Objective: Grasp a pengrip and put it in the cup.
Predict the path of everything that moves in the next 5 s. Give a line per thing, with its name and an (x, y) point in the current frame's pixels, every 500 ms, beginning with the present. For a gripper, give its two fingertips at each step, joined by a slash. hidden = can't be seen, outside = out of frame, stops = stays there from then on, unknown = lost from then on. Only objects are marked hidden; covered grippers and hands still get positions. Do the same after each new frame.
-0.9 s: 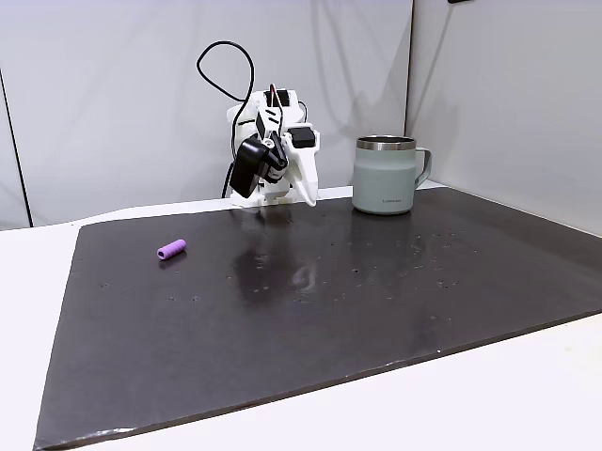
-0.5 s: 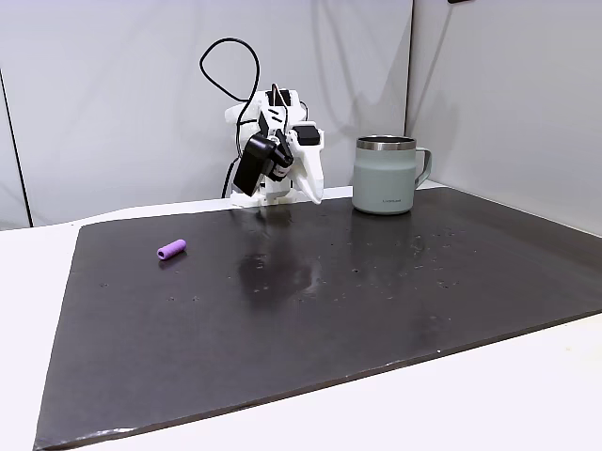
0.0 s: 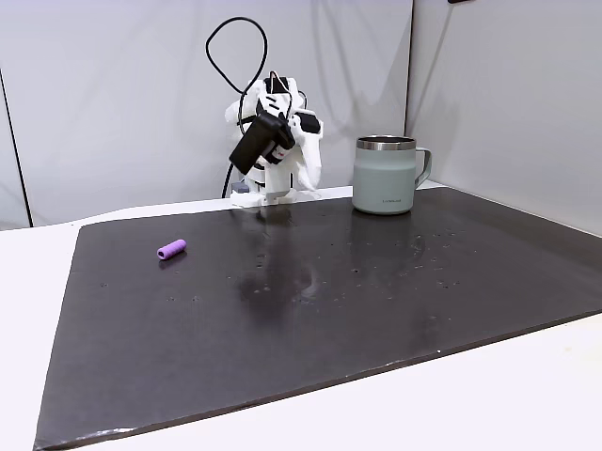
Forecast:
purple pen grip: (171, 249) (171, 249) (171, 249) (171, 249) (171, 249) (171, 249) (171, 249) (167, 247) (235, 180) (309, 137) (366, 120)
white robot gripper: (309, 189)/(313, 190) (268, 155)/(272, 157) (225, 169)/(229, 170) (185, 203)/(189, 203) (168, 218)/(178, 221) (155, 228)/(174, 233) (163, 243)/(179, 248) (163, 245)/(173, 250) (230, 179)/(241, 183) (302, 138)/(315, 139) (359, 122)/(373, 121)

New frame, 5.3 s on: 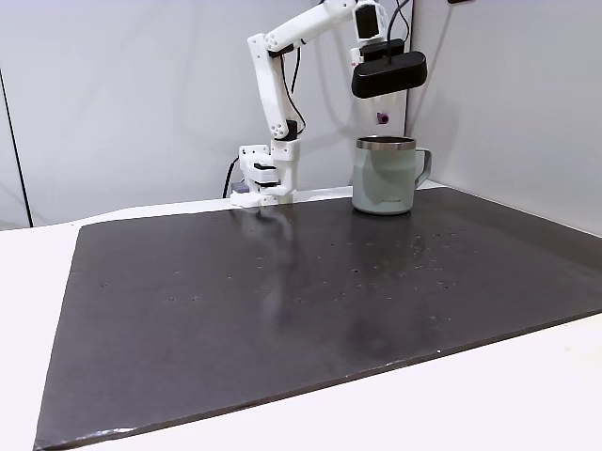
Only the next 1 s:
purple pen grip: (382, 117) (389, 136) hidden
white robot gripper: (376, 120)/(389, 118) (380, 125)/(403, 120) (381, 125)/(420, 114)

